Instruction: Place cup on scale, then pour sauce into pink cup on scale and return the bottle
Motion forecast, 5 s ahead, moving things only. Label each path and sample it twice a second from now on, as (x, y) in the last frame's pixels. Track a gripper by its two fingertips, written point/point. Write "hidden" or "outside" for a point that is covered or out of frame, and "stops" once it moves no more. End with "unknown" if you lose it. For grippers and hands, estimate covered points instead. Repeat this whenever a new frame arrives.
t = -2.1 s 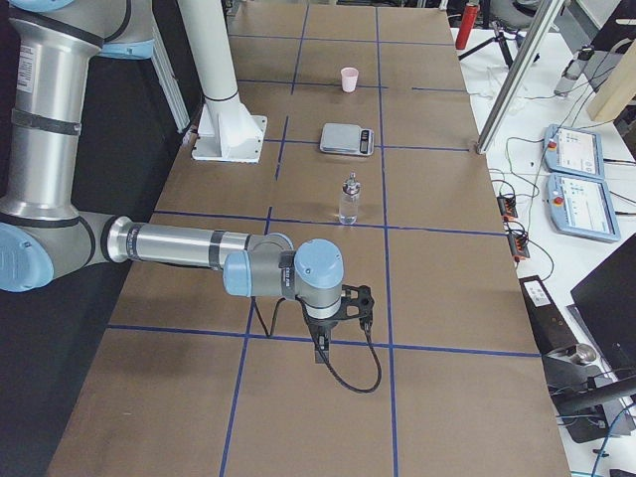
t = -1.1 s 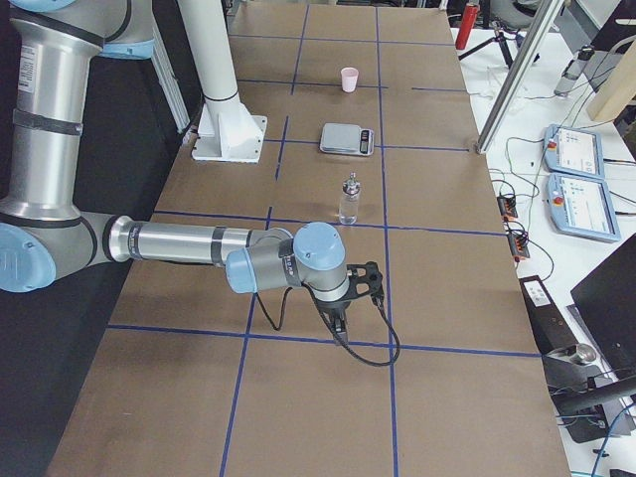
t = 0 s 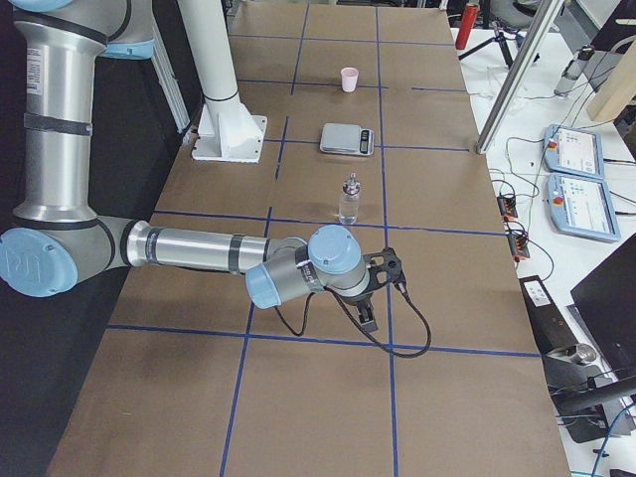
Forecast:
pink cup: (349, 80) (349, 80) (349, 80) (349, 80) (349, 81) (349, 85) (351, 97) (353, 109) (353, 117) stops
right gripper: outside outside outside (351, 66)/(350, 63) (350, 70)/(349, 67) (349, 76)/(349, 73) (351, 88)/(351, 85) (353, 100)/(353, 97) (353, 107)/(353, 104) (353, 106)/(353, 103) (354, 97)/(354, 93)

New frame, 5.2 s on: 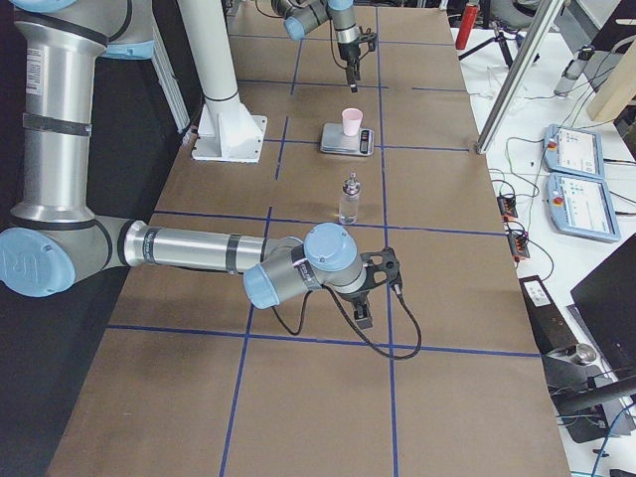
left gripper: (365, 328)/(365, 324) (361, 290)/(361, 285) (355, 253)/(355, 246) (333, 229)/(339, 216) (312, 205)/(322, 187) (317, 210)/(326, 190) (326, 220)/(333, 199) (334, 222)/(339, 201) (342, 220)/(346, 199) (349, 218)/(351, 198) (352, 214)/(353, 198)

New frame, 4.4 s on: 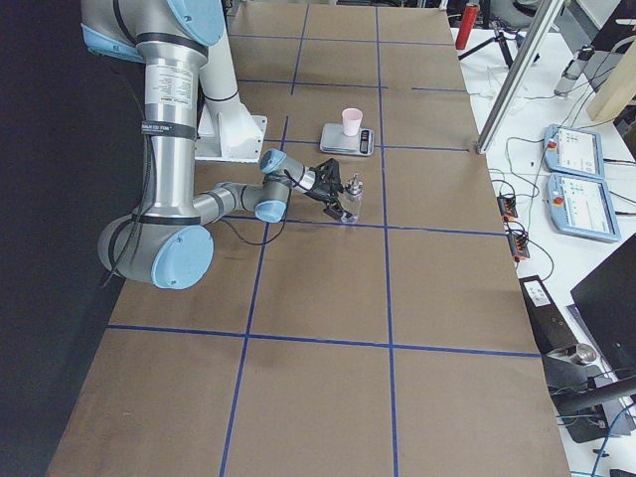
clear glass sauce bottle with metal spout: (351, 201) (351, 201) (351, 201) (355, 200) (358, 185) (360, 151) (359, 136) (357, 128) (357, 123) (360, 127) (363, 130)
left gripper: (349, 219)/(351, 198) (352, 215)/(352, 198) (355, 212)/(354, 198) (361, 211)/(360, 197) (365, 193)/(363, 180) (361, 154)/(366, 144) (359, 139)/(366, 131) (359, 133)/(365, 126) (359, 130)/(365, 122) (358, 132)/(368, 121) (358, 135)/(372, 120)

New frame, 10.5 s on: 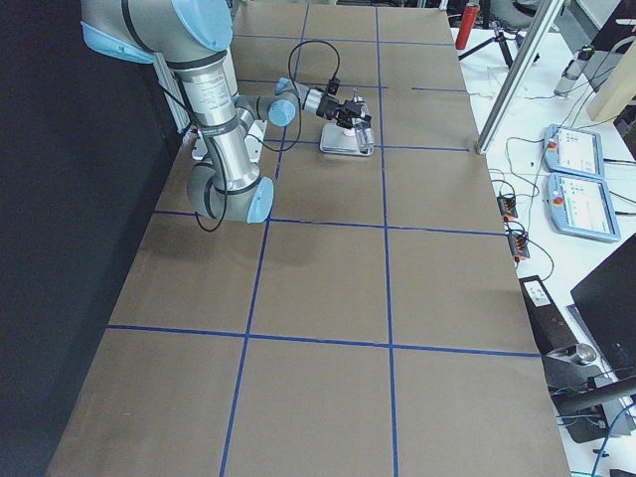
clear glass sauce bottle with metal spout: (363, 125) (358, 123) (355, 125) (352, 147) (348, 174) (346, 193) stops
left gripper: (359, 126)/(370, 117) (358, 128)/(365, 120) (358, 135)/(361, 122) (356, 157)/(357, 144) (353, 184)/(352, 170) (351, 203)/(349, 188) (351, 205)/(349, 191) (349, 207)/(347, 191) (343, 207)/(342, 189) (338, 208)/(337, 187) (339, 216)/(338, 194)

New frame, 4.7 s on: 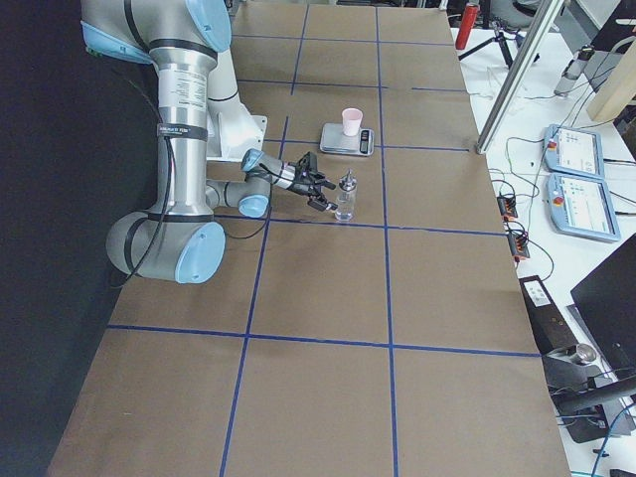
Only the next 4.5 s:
left gripper: (336, 208)/(335, 186) (341, 220)/(339, 198) (346, 233)/(344, 210) (366, 259)/(363, 248) (368, 285)/(365, 275) (368, 311)/(366, 301) (340, 355)/(340, 347) (330, 366)/(331, 361) (333, 360)/(334, 355) (334, 355)/(335, 351)

